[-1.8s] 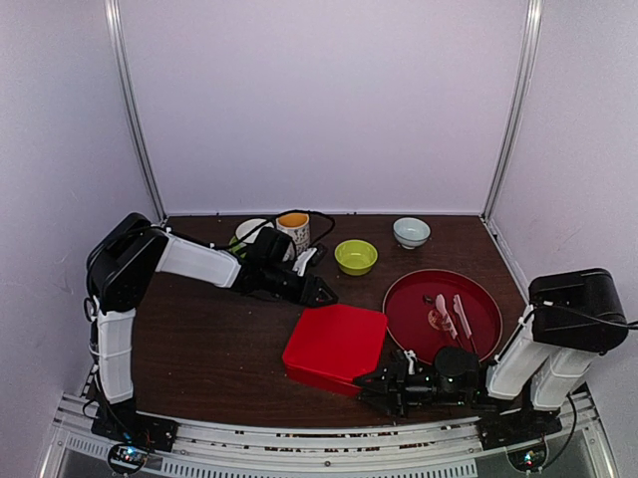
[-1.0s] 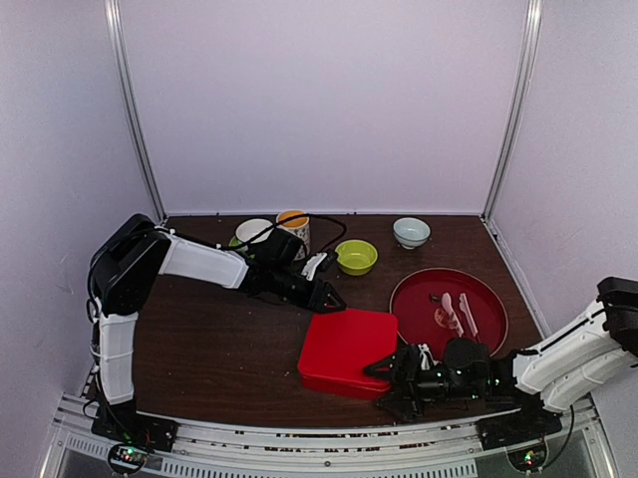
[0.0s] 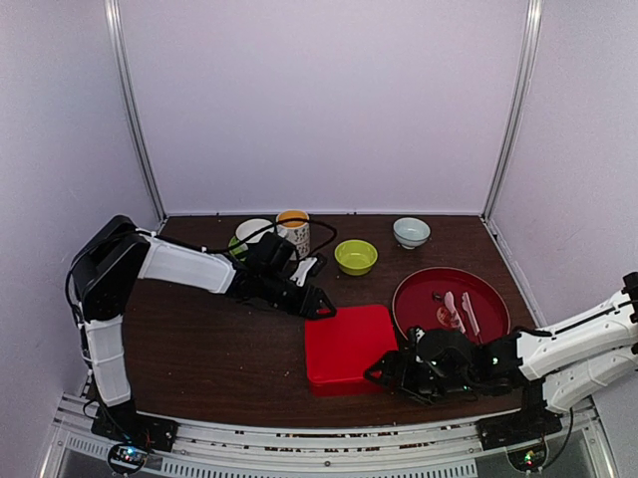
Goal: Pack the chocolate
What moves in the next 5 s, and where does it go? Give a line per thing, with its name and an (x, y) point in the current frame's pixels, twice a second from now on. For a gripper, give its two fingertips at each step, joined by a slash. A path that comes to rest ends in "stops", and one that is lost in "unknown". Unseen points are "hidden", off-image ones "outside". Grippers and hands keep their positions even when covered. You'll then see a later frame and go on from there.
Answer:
red square lidded box: (352, 350) (352, 350) (352, 350) (352, 350) (351, 350) (345, 354) (339, 357) (333, 358) (327, 357) (322, 345) (321, 342)
robot's left gripper: (322, 312)/(335, 314) (313, 302)/(330, 308) (314, 296)/(331, 316) (310, 302)/(315, 336) (293, 287)/(286, 326) (311, 315)/(295, 346) (308, 317)/(293, 344) (303, 319)/(290, 344) (282, 327)/(276, 355) (269, 336)/(274, 366) (271, 337)/(285, 364)
robot's right gripper: (366, 373)/(395, 388) (382, 390)/(410, 379) (390, 396)/(412, 374) (385, 402)/(407, 379) (383, 401)/(403, 379) (374, 401)/(392, 377) (371, 400)/(384, 380) (371, 399)/(383, 379) (364, 394)/(376, 371) (365, 366)/(383, 344) (369, 351)/(391, 333)

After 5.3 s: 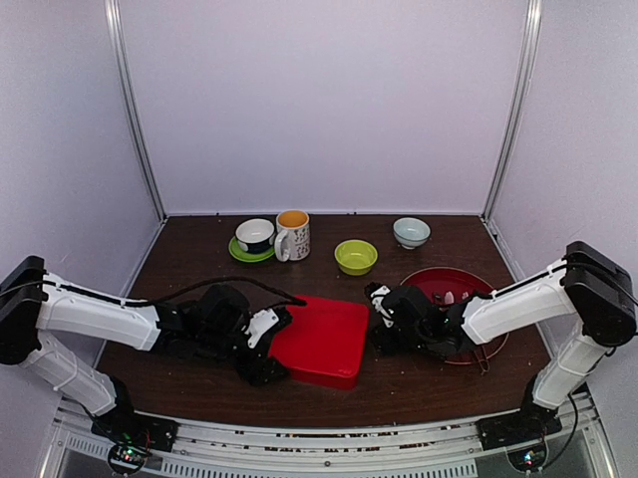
robot's left gripper: (272, 351)/(288, 374) (269, 344)/(288, 366) (251, 328)/(278, 349) (256, 343)/(284, 360) (272, 350)/(298, 373) (275, 353)/(298, 375) (277, 357)/(298, 379) (277, 357)/(299, 378) stops
robot's right gripper: (369, 333)/(393, 318) (380, 316)/(405, 303) (375, 304)/(406, 296) (361, 302)/(383, 307) (356, 306)/(370, 312) (354, 302)/(361, 307) (360, 302)/(363, 306) (362, 300)/(364, 302) stops

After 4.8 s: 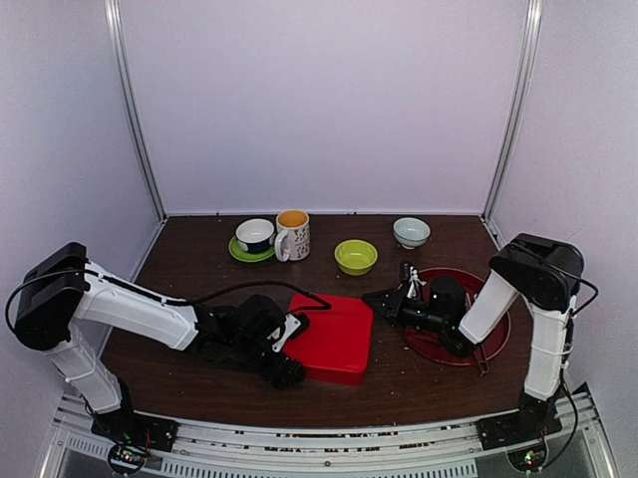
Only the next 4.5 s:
robot's left gripper: (281, 356)/(303, 376) (280, 355)/(303, 376) (267, 336)/(297, 359) (219, 286)/(252, 304) (148, 249)/(184, 249) (119, 247)/(156, 247) (124, 259)/(159, 261) (128, 250)/(162, 253) stops
robot's right gripper: (364, 300)/(367, 303) (364, 298)/(368, 301) (360, 274)/(380, 280) (409, 226)/(437, 227) (480, 235)/(518, 240) (494, 272)/(527, 274) (490, 262)/(523, 263) (480, 262)/(513, 262) (479, 249)/(513, 251) (479, 250)/(513, 252)

